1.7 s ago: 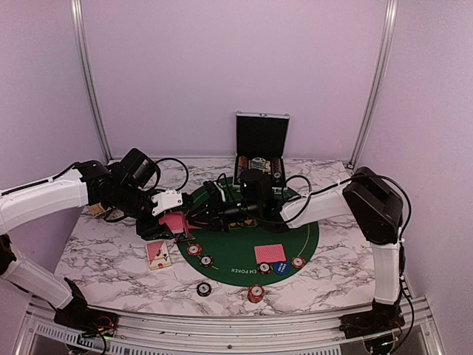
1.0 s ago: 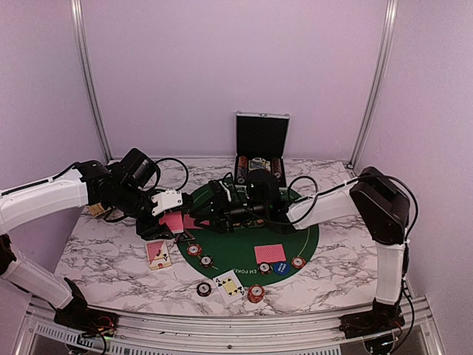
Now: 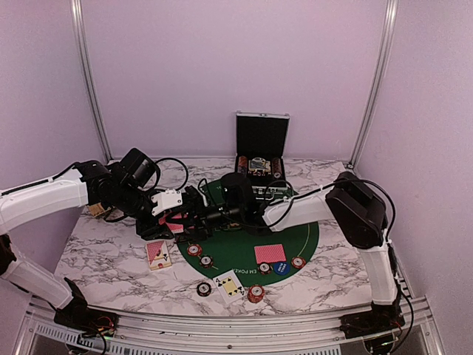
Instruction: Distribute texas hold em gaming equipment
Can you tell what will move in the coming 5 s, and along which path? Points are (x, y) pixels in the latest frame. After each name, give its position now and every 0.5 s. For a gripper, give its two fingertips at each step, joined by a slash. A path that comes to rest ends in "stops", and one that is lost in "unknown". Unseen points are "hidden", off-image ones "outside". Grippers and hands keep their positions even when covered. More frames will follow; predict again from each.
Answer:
red-backed card deck: (171, 223) (171, 223) (171, 223) (170, 224) (169, 224) (169, 224) (167, 225) (164, 226) stops
red-backed playing card: (171, 222) (171, 222) (174, 222) (177, 222) (179, 222) (181, 222) (191, 218) (203, 211) (198, 210) (193, 210) (193, 213)
robot's left gripper: (169, 217)/(172, 237) (169, 217)/(172, 237) (168, 219)/(171, 239) (168, 218)/(171, 238) (168, 219)/(170, 238) (168, 219)/(170, 239) (166, 219)/(169, 239) (161, 222)/(164, 241) stops
robot's right gripper: (167, 220)/(175, 233) (162, 220)/(171, 234) (172, 219)/(179, 230) (178, 217)/(184, 225) (183, 216)/(185, 220) (186, 216)/(187, 217) (193, 210)/(193, 211) (210, 202)/(210, 202) (204, 202)/(204, 202) (200, 207)/(200, 207) (197, 205)/(205, 210)

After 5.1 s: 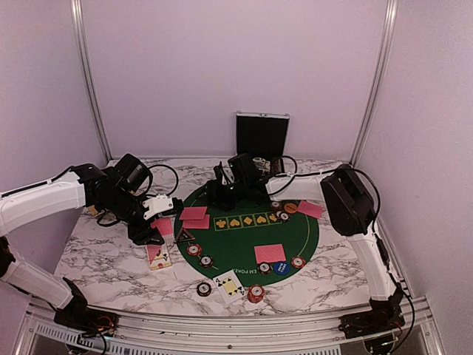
robot's left gripper: (159, 224)/(162, 243) (159, 224)/(162, 242) (159, 224)/(162, 242) (160, 220)/(163, 239) (160, 217)/(164, 236) (160, 214)/(164, 233) (161, 215)/(164, 234) (162, 218)/(166, 237) (162, 221)/(166, 239) stops
robot's right gripper: (197, 198)/(208, 204) (202, 198)/(218, 207) (190, 207)/(204, 217) (183, 209)/(194, 223) (179, 212)/(190, 228) (166, 210)/(176, 226) (162, 214)/(172, 229) (158, 217)/(169, 233) (160, 218)/(169, 233) (165, 218)/(173, 232) (172, 218)/(177, 228)

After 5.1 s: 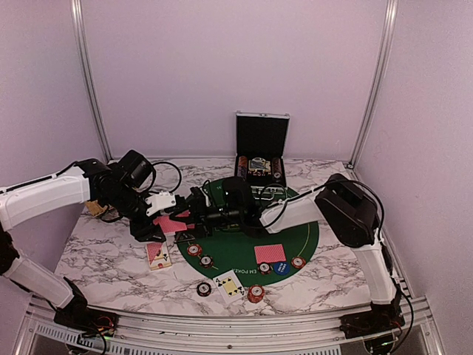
red-backed playing card: (171, 224) (172, 224) (177, 223) (216, 203) (255, 184) (280, 191) (303, 201) (312, 206) (312, 208) stops
robot's right gripper: (172, 217)/(177, 227) (174, 218)/(177, 224) (178, 218)/(180, 220) (201, 208)/(201, 209) (256, 179)/(256, 179) (309, 185)/(309, 185) (319, 195)/(319, 195) (323, 200)/(324, 201) (323, 199)/(328, 205) (319, 183)/(332, 194) (257, 179)/(272, 191)

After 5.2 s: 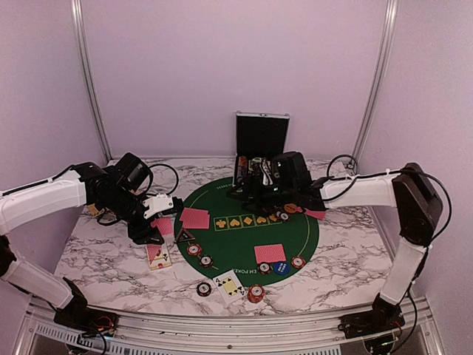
red-backed playing card: (162, 226) (162, 226) (164, 223) (164, 223) (165, 223) (168, 223) (171, 222) (171, 222) (176, 220) (218, 218) (252, 230)
robot's right gripper: (226, 195)/(241, 207) (181, 214)/(192, 228) (170, 220)/(180, 234) (161, 218)/(170, 233) (157, 221)/(167, 236) (166, 220)/(172, 231) (173, 218)/(176, 225) (177, 216)/(179, 218) (183, 214)/(183, 214) (222, 208)/(222, 208) (270, 224)/(270, 224)

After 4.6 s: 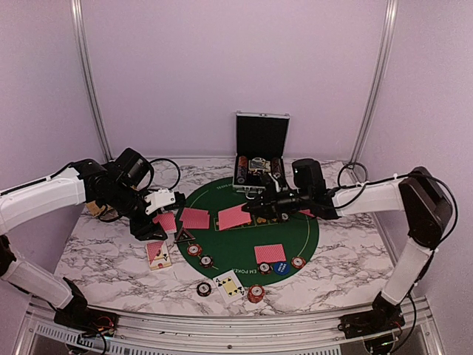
red-backed playing card: (234, 217) (259, 235) (273, 246) stops
robot's right gripper: (243, 209)/(243, 209) (274, 230)/(274, 230) (282, 240)/(284, 241) (264, 214)/(277, 220) (195, 217)/(206, 228) (173, 214)/(183, 227) (162, 216)/(172, 230) (161, 218)/(169, 231) (167, 217)/(173, 226) (172, 217)/(176, 222) (178, 217)/(180, 220)

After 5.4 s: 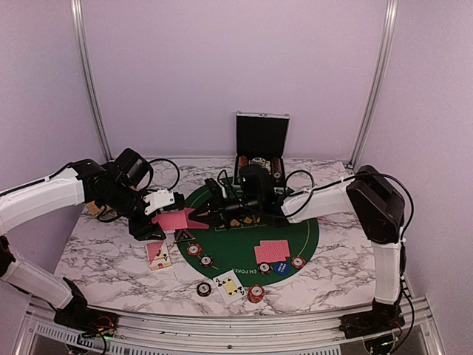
red-backed king card: (171, 220) (171, 223) (172, 222) (176, 220) (213, 194) (234, 184) hidden hidden hidden hidden (222, 226)
robot's left gripper: (161, 219)/(164, 238) (160, 221)/(163, 240) (160, 221)/(163, 240) (160, 220)/(163, 239) (158, 223)/(161, 242) (154, 222)/(158, 240) stops
robot's right gripper: (190, 217)/(190, 217) (193, 208)/(198, 220) (175, 224)/(177, 229) (185, 222)/(185, 222) (218, 195)/(218, 195) (243, 191)/(243, 191) (253, 199)/(253, 199) (242, 196)/(242, 196) (226, 220)/(227, 219) (222, 239)/(227, 224) (227, 216)/(240, 204)

